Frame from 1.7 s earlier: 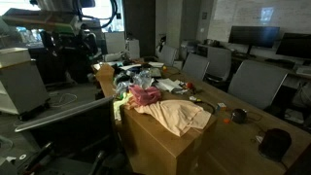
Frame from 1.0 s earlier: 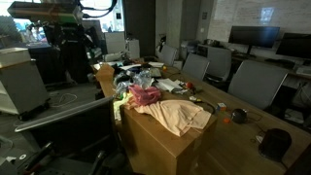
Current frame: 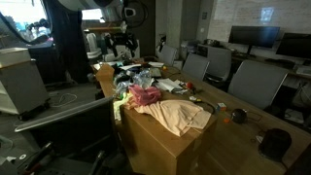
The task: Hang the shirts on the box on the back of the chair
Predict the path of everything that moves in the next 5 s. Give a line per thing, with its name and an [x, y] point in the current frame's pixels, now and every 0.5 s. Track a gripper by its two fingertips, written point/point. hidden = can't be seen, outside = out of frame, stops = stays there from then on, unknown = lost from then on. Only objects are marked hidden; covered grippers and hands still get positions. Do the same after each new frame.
pink shirt: [144, 95] [144, 95] [144, 95] [144, 95] [144, 95] [144, 96] [143, 95] [142, 91] [139, 84] [125, 83] [100, 88]
gripper: [132, 56]/[116, 56] [141, 68]/[127, 67] [144, 79]/[131, 76] [146, 91]/[133, 88] [143, 98]/[131, 94] [143, 101]/[133, 98] [139, 98]/[137, 98] [137, 88]/[135, 87] [132, 76]/[131, 76] [117, 74]/[116, 73] [91, 75]/[88, 75]

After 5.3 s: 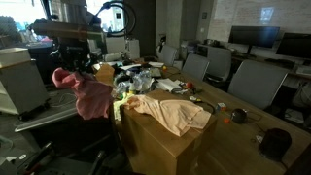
pink shirt: [87, 94] [77, 96] [62, 93] [44, 83] [47, 88] [56, 97] [64, 106] [66, 112] [67, 115] stops
gripper: [82, 81]/[79, 81] [73, 84]/[70, 84] [57, 77]/[55, 78] [39, 68]/[36, 69] [35, 71]/[32, 71] [56, 87]/[54, 88] [63, 97]/[61, 98] [63, 98]/[58, 100] [72, 92]/[55, 99] [98, 73]/[79, 79] [114, 59]/[98, 63]

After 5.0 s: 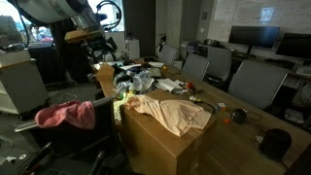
peach shirt: [174, 114] [174, 114] [174, 114] [174, 114] [174, 114] [174, 114] [174, 114] [175, 114] [175, 114] [170, 112] [157, 105]
gripper: [114, 59]/[98, 63] [129, 71]/[114, 73] [139, 84]/[126, 85] [138, 94]/[126, 90] [145, 101]/[132, 97] [144, 102]/[131, 98] [147, 107]/[134, 103] [151, 111]/[138, 108] [147, 110]/[143, 109] [146, 104]/[144, 104] [145, 84]/[143, 83]

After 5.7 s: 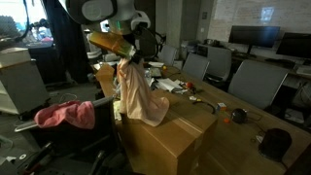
peach shirt: [138, 96] [113, 91] [89, 89] [75, 97] [61, 107] [57, 109] [58, 106] [61, 107] [64, 110] [67, 115] [69, 118]
gripper: [130, 65]/[128, 64] [107, 56]/[104, 55] [83, 50]/[79, 50] [68, 56]/[63, 57] [52, 69]/[47, 70] [50, 73]/[45, 74] [49, 68]/[44, 69] [48, 70]/[44, 71] [57, 75]/[54, 75] [67, 83]/[64, 83] [74, 84]/[65, 85]

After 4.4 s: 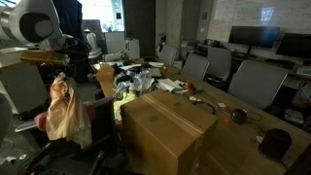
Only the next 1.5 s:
peach shirt: [67, 114] [68, 117] [70, 122] [70, 122]
gripper: [66, 82]/[63, 81] [71, 85]/[65, 85] [84, 81]/[68, 83] [106, 74]/[89, 78]

